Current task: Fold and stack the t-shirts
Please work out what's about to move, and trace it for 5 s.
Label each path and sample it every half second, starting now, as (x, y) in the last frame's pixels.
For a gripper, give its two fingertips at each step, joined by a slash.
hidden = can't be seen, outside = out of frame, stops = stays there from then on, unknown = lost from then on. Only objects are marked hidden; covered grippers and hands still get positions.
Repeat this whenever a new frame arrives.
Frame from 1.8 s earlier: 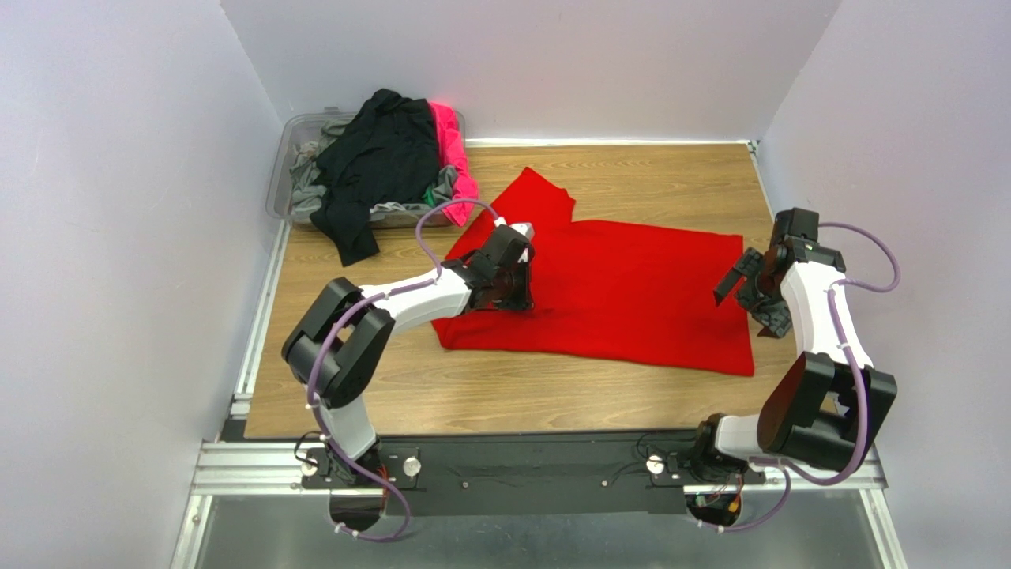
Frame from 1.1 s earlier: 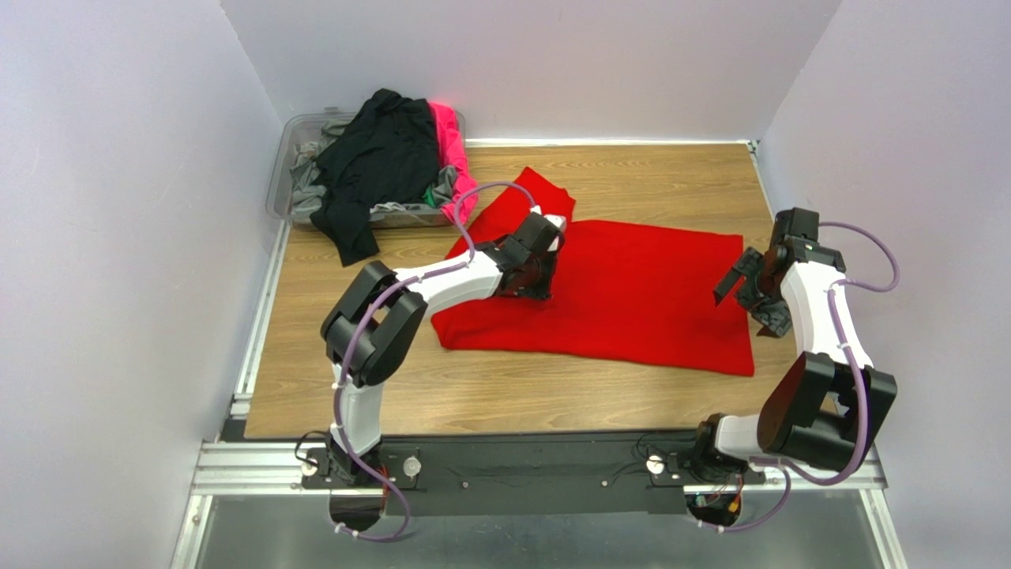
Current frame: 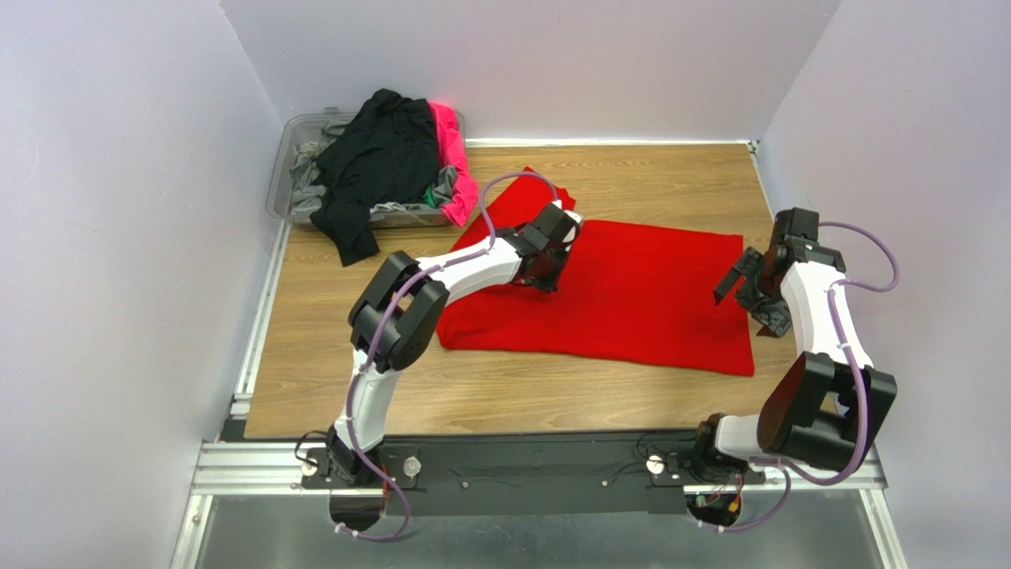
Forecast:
red t-shirt: (592, 284) (592, 284) (592, 284) (592, 284) (592, 284) (592, 284) (592, 284) (592, 284) (594, 298) (598, 323) (596, 341)
left gripper: (550, 292)/(556, 291) (554, 284)/(561, 283) (554, 289)/(561, 288) (558, 291)/(564, 289) (566, 277)/(575, 277) (550, 266)/(570, 270) (518, 282)/(540, 284) (504, 301)/(527, 302) (505, 324)/(529, 325) (509, 358)/(533, 362) (511, 385)/(535, 391)
right gripper: (716, 302)/(763, 335) (716, 302)/(763, 335) (716, 302)/(763, 335) (714, 303)/(761, 337) (714, 303)/(761, 337) (705, 288)/(754, 318) (665, 281)/(710, 303) (645, 291)/(690, 308) (644, 308)/(688, 325) (647, 328)/(693, 347) (649, 334)/(696, 355)

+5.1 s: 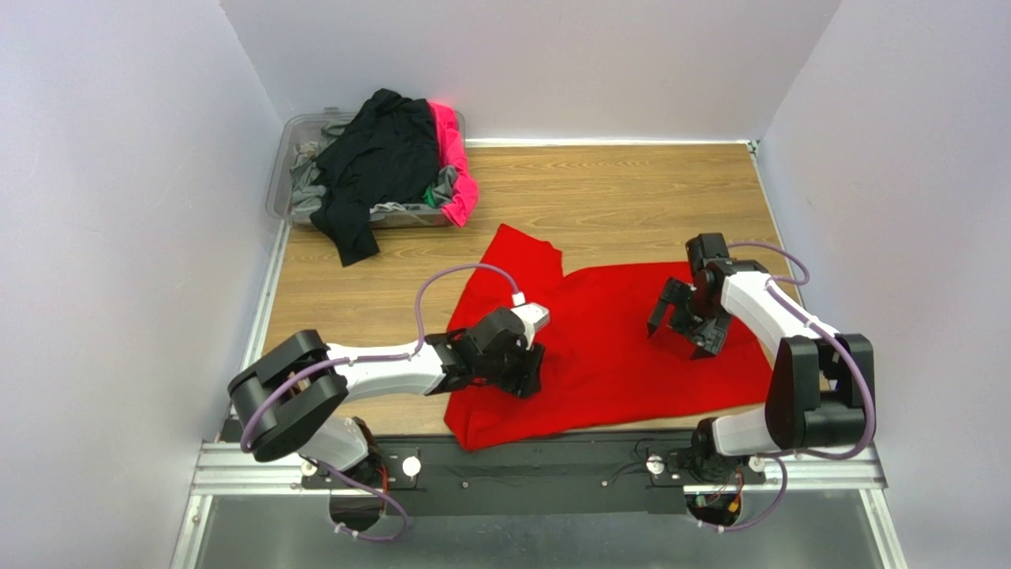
left gripper: (512, 390)/(536, 397) (511, 327)/(536, 326) (513, 273)/(538, 272) (515, 250)/(539, 250) (510, 248)/(534, 248) (509, 250)/(532, 250) (509, 236)/(533, 237) (511, 222)/(531, 224) (506, 225)/(521, 226) (511, 226)/(521, 226) (514, 220)/(520, 220)
right gripper: (649, 335)/(697, 356) (664, 284)/(714, 306) (696, 258)/(736, 275) (730, 254)/(758, 270) (725, 254)/(747, 267) (727, 256)/(738, 262) (732, 257)/(736, 260) (746, 259)/(750, 264) stops

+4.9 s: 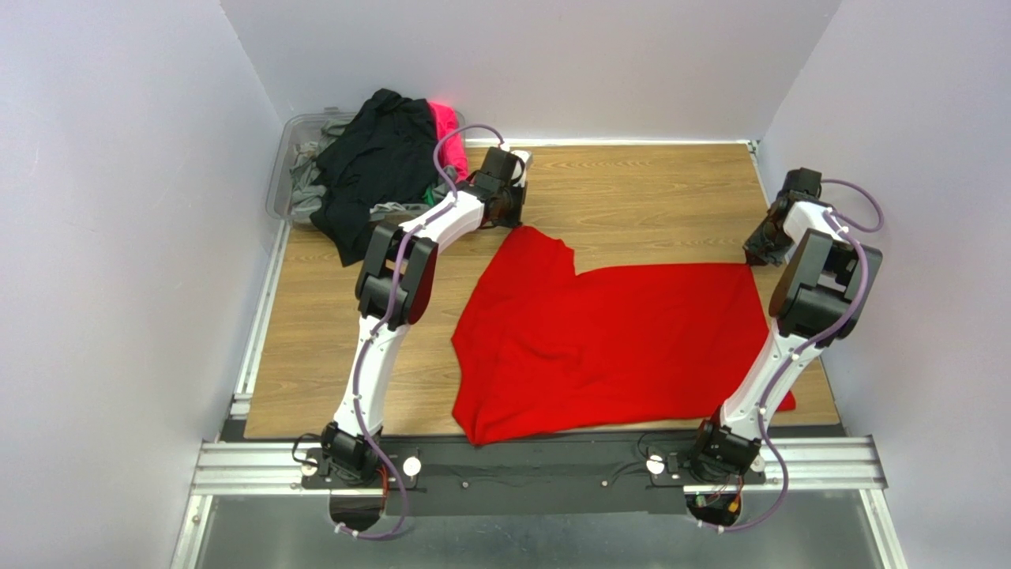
red t-shirt: (607, 343) (602, 319) (596, 290) (596, 278) (597, 281) (597, 291) (597, 300) stops
left gripper: (515, 226)/(521, 226) (509, 195)/(515, 194) (499, 165)/(505, 163) (496, 179)/(502, 175) (491, 191)/(498, 188) (475, 237)/(482, 234) (466, 267)/(472, 264) (464, 283)/(471, 280) (472, 297)/(479, 294) (472, 321)/(479, 318) (472, 330)/(479, 327)
right gripper: (746, 259)/(750, 264) (745, 245)/(749, 250) (743, 229)/(748, 233) (739, 215)/(744, 220) (739, 236)/(744, 240) (742, 264)/(747, 269) (746, 280)/(752, 285) (746, 288)/(754, 294) (736, 261)/(782, 295) (608, 243)/(654, 261) (501, 259)/(536, 259)

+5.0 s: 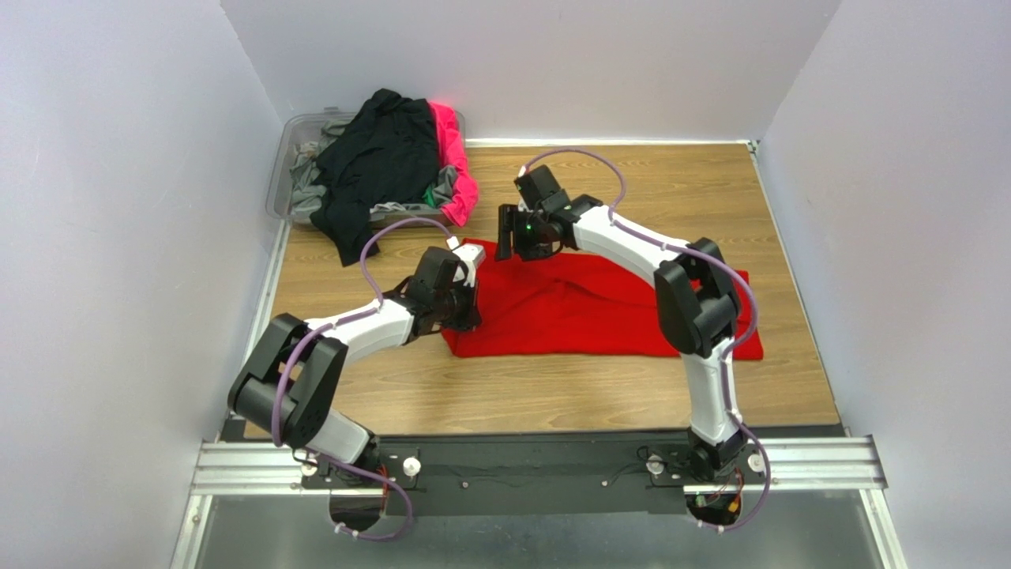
right gripper: (501, 259)/(536, 259) (505, 270)/(536, 270) (513, 262)/(537, 262) (524, 265)/(537, 265) (529, 268)/(536, 268) (534, 267)/(541, 267) (530, 275)/(543, 275) (533, 279)/(542, 279) (535, 275)/(542, 275) (544, 284)/(552, 284) (553, 297)/(566, 294)

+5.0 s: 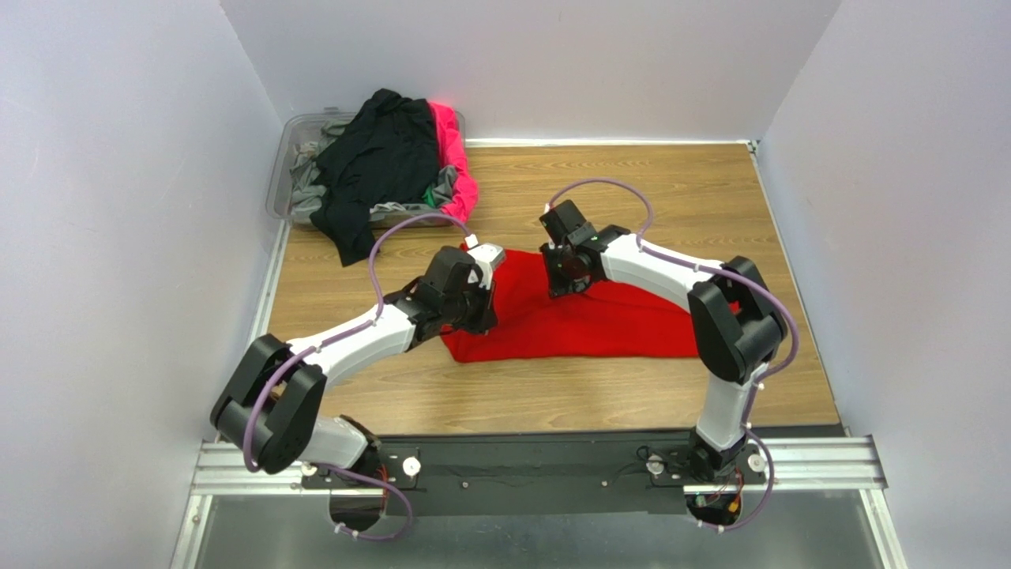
left gripper: (485, 333)/(494, 329) (480, 329)/(504, 324) (485, 307)/(510, 303) (469, 308)/(494, 303) (466, 315)/(491, 310) (463, 324)/(488, 319) (467, 317)/(493, 312) (490, 298)/(517, 294) (517, 317)/(542, 315) (520, 325)/(545, 324) (523, 307)/(548, 305)
right gripper: (553, 297)/(566, 294) (540, 289)/(575, 286) (512, 280)/(547, 275) (517, 292)/(554, 286) (523, 299)/(561, 292) (527, 310)/(565, 303) (531, 312)/(570, 305) (552, 300)/(591, 297) (602, 283)/(641, 288) (620, 275)/(661, 283) (625, 268)/(666, 278)

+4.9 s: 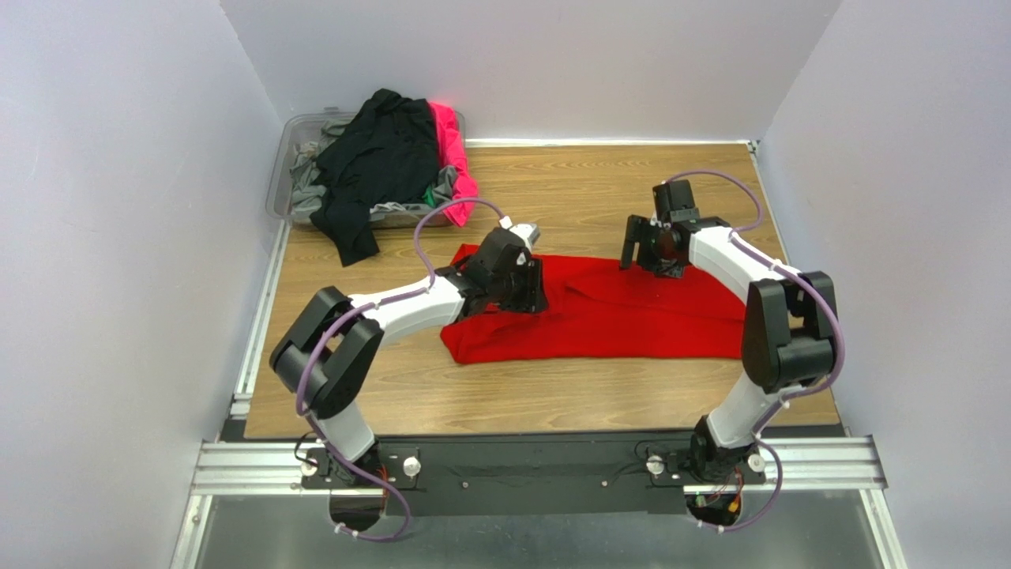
red t-shirt: (599, 308) (609, 299) (618, 290) (618, 289) (616, 289) (616, 289) (617, 289) (619, 285) (617, 287) (608, 295) (608, 309)
left gripper: (521, 311)/(547, 310) (530, 289)/(555, 288) (537, 264)/(562, 264) (535, 240)/(559, 240) (532, 231)/(557, 228) (532, 239)/(557, 233) (527, 249)/(551, 243) (526, 238)/(550, 233) (528, 228)/(551, 224) (528, 228)/(551, 224) (536, 242)/(559, 239)
right gripper: (622, 267)/(663, 277) (635, 272)/(675, 285) (645, 278)/(684, 294) (646, 280)/(685, 297) (649, 273)/(689, 291) (648, 277)/(687, 294) (645, 285)/(683, 301) (641, 289)/(678, 304) (625, 291)/(660, 310) (612, 306)/(646, 324) (611, 328)/(648, 343)

